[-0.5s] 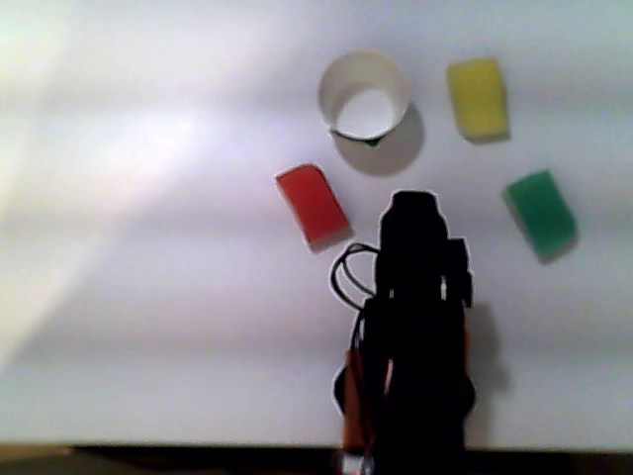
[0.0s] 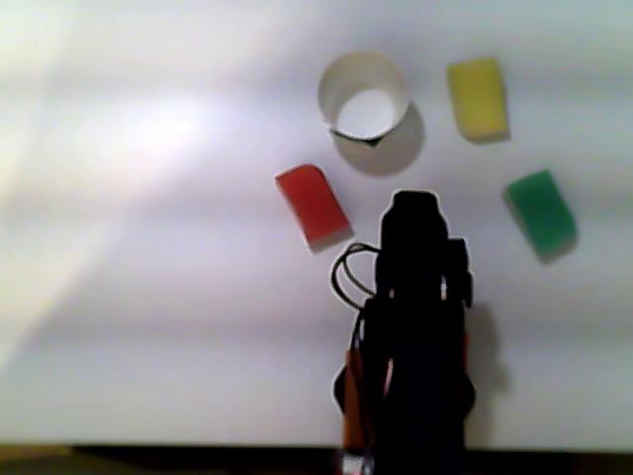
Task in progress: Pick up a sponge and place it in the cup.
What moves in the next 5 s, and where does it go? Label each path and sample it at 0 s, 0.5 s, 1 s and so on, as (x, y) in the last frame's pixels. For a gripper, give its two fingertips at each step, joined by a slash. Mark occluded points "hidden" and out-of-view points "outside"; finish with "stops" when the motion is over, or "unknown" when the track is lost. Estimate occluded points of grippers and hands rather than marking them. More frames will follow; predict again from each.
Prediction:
red sponge: (314, 207) (314, 207) (314, 207) (314, 207) hidden hidden hidden hidden hidden (314, 198) (325, 166)
black robot gripper: (413, 212)/(413, 222) (412, 209)/(412, 219) (411, 205)/(411, 215) (377, 194)/(379, 204) (334, 193)/(341, 206) (289, 199)/(304, 218) (289, 203)/(321, 207) (285, 212)/(327, 202) (287, 219)/(320, 205) (303, 202)/(325, 198) (314, 163)/(336, 172)

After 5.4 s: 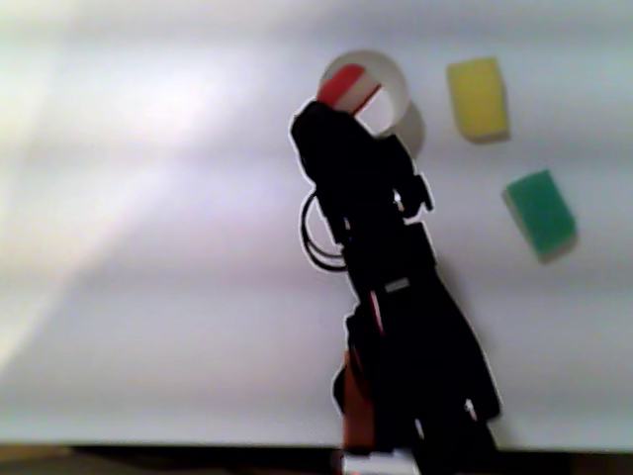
red sponge: (338, 102) (371, 58) (375, 66) hidden (362, 92) stops
black robot gripper: (326, 102)/(344, 118) (356, 58)/(373, 74) (360, 64)/(377, 81) (333, 53)/(369, 85) (353, 39)/(371, 59) (405, 80)/(413, 90) (432, 117)/(435, 123) (432, 172)/(433, 181) (430, 206)/(430, 216) (429, 211)/(428, 221) (423, 211)/(422, 221)

